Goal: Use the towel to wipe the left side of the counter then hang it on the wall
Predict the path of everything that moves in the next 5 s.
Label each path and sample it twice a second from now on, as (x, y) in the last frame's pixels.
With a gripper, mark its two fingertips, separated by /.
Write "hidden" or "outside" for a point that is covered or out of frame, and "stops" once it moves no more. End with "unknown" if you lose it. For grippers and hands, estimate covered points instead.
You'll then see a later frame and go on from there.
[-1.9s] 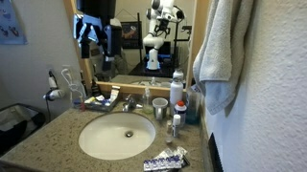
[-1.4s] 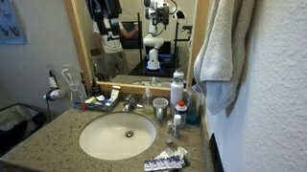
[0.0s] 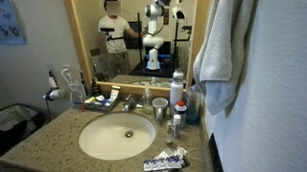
light grey towel: (223, 47) (225, 48) (218, 46) (189, 44) (156, 44) (126, 50) (98, 65) (84, 84) (72, 100) (62, 109) (55, 117)
gripper: outside outside outside outside outside outside (103, 29)/(102, 30) (87, 53)/(86, 53) (70, 71)/(68, 71) (56, 82)/(53, 82) (41, 90)/(39, 90)

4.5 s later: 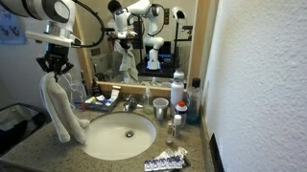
light grey towel: (61, 110) (55, 117) (55, 124) (58, 123) (56, 129) (53, 134) (51, 137) (50, 137) (54, 135) (58, 127) (55, 128)
gripper: (55, 83)/(53, 82) (41, 91)/(38, 90) (49, 95)/(46, 95) (55, 92)/(52, 92) (55, 104)/(53, 104) (54, 121)/(52, 122) (50, 127)/(48, 127) (50, 128)/(48, 128) (65, 118)/(63, 119) (59, 112)/(57, 113) (51, 116)/(49, 116)

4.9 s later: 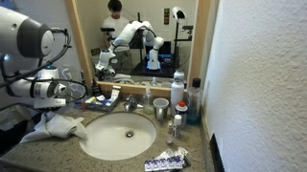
light grey towel: (56, 127) (52, 129) (51, 132) (55, 133) (61, 133) (63, 131) (61, 130) (56, 132) (52, 135) (49, 142) (50, 149)
gripper: (52, 114)/(50, 115) (46, 119)/(44, 119) (49, 120)/(47, 120) (61, 124)/(60, 124) (72, 119)/(71, 119) (71, 114)/(69, 114) (62, 115)/(61, 115) (56, 119)/(54, 118) (48, 125)/(47, 125) (39, 136)/(38, 136) (26, 160)/(25, 159)

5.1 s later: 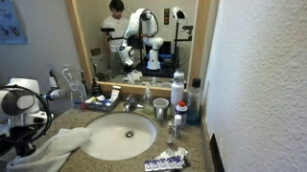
light grey towel: (50, 151) (63, 149) (66, 132) (64, 110) (72, 90) (84, 79) (91, 63) (109, 46) (145, 33) (169, 33) (196, 34)
gripper: (26, 166)/(25, 165) (52, 143)/(51, 143) (54, 109)/(53, 109) (59, 76)/(58, 77) (76, 41)/(76, 43) (80, 39)/(80, 41) (88, 9)/(88, 12) outside outside outside outside

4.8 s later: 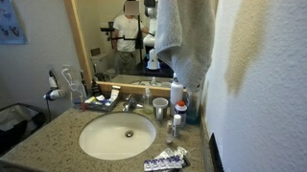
light grey towel: (186, 34) (213, 32) (220, 33) (219, 40) (222, 45) (223, 43) (224, 42) (224, 42) (225, 42) (225, 43) (226, 45)

